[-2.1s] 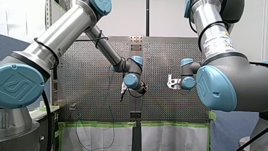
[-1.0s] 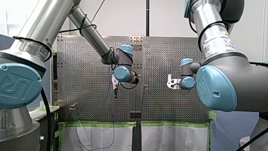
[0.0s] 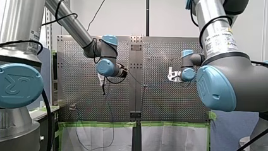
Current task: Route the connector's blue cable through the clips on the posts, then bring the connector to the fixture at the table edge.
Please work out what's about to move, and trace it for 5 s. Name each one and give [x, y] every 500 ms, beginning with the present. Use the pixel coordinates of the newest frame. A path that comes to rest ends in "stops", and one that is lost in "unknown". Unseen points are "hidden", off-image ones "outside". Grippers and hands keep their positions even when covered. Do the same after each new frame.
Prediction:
thin blue cable: [111, 106] [112, 102] [113, 96] stops
robot's left gripper: [125, 73] [118, 72] [115, 77] [117, 77] [116, 78] [115, 78] [114, 79] stops
robot's right gripper: [180, 79] [184, 64] [195, 55] [200, 60] [201, 62] [204, 61] [203, 62] [200, 64] stops

